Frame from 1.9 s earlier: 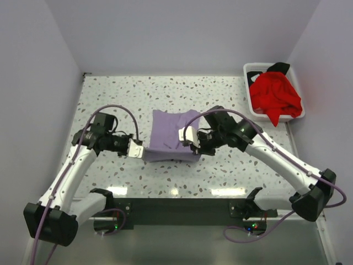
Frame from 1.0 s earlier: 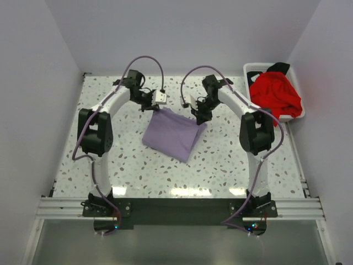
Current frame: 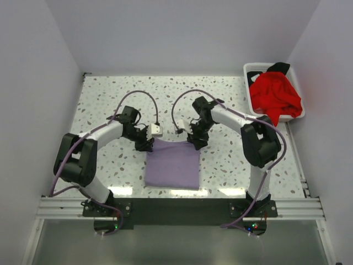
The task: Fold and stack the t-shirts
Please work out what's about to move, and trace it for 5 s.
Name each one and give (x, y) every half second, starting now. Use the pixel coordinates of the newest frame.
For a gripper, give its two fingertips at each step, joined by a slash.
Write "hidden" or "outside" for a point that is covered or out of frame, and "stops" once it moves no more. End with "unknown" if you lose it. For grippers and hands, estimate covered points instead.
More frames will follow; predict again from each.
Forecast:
robot's left gripper: (153, 147)/(153, 151) (170, 131)/(169, 139) (174, 142)/(173, 148) (174, 146)/(174, 146) (175, 146)/(175, 147) (172, 146)/(171, 152) (170, 148)/(170, 149) (168, 148)/(168, 152) (167, 152)/(167, 152) (163, 160)/(163, 160) (169, 149)/(169, 149)
robot's right gripper: (196, 149)/(195, 142) (186, 129)/(187, 128) (181, 130)/(181, 130) (180, 130)/(181, 130) (174, 141)/(174, 141) (180, 138)/(180, 137) (184, 143)/(184, 143) (185, 150)/(185, 150) (182, 135)/(182, 135) (172, 146)/(172, 146) (170, 151)/(170, 151)

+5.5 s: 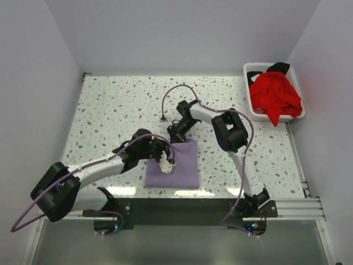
robot's left gripper: (171, 143)/(171, 143) (169, 140)/(169, 140) (169, 143)/(169, 143) (169, 141)/(169, 141) (170, 138)/(170, 138) (166, 125)/(165, 134) (156, 117)/(157, 127) (153, 129)/(155, 136) (153, 134)/(154, 136) (153, 136)/(153, 136) (151, 131)/(151, 131)
robot's right gripper: (171, 152)/(171, 152) (171, 153)/(171, 153) (172, 148)/(172, 148) (174, 151)/(175, 151) (175, 151)/(175, 150) (176, 140)/(178, 136) (194, 132)/(196, 127) (191, 140)/(194, 136) (193, 142)/(194, 139) (194, 141)/(194, 141) (196, 139)/(196, 139)

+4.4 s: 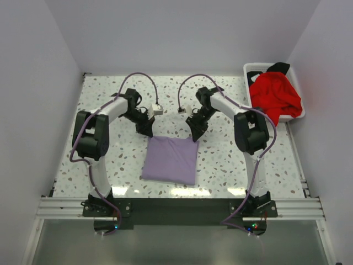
purple t-shirt: (170, 160) (170, 159) (169, 158) (169, 158) (169, 158) (169, 157) (170, 151) (171, 145) (170, 142) (168, 137) (127, 108)
robot's left gripper: (153, 136)/(153, 136) (152, 133)/(152, 133) (150, 131)/(150, 131) (150, 132)/(150, 132) (150, 132)/(150, 132) (149, 132)/(149, 132) (150, 127)/(150, 127) (145, 112)/(151, 118) (160, 125)/(174, 137) (152, 130)/(168, 136) (108, 101)/(124, 107)
robot's right gripper: (194, 141)/(194, 140) (195, 140)/(195, 140) (194, 140)/(196, 137) (192, 144)/(193, 141) (193, 143)/(194, 140) (195, 141)/(195, 141) (197, 136)/(197, 136) (194, 131)/(199, 123) (199, 121)/(211, 110) (205, 126)/(217, 117) (210, 124)/(222, 116)

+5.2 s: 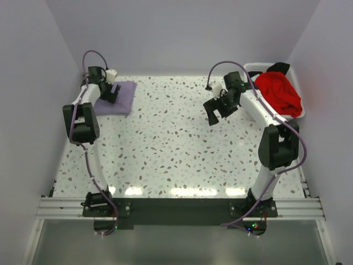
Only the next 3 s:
purple t-shirt: (113, 98) (108, 94) (108, 94) (108, 94) (109, 92) stops
robot's left gripper: (99, 95)/(114, 101) (95, 88)/(109, 96) (87, 76)/(104, 85) (97, 108)/(112, 114) (99, 109)/(114, 113) (101, 109)/(116, 113) (110, 104)/(127, 111)

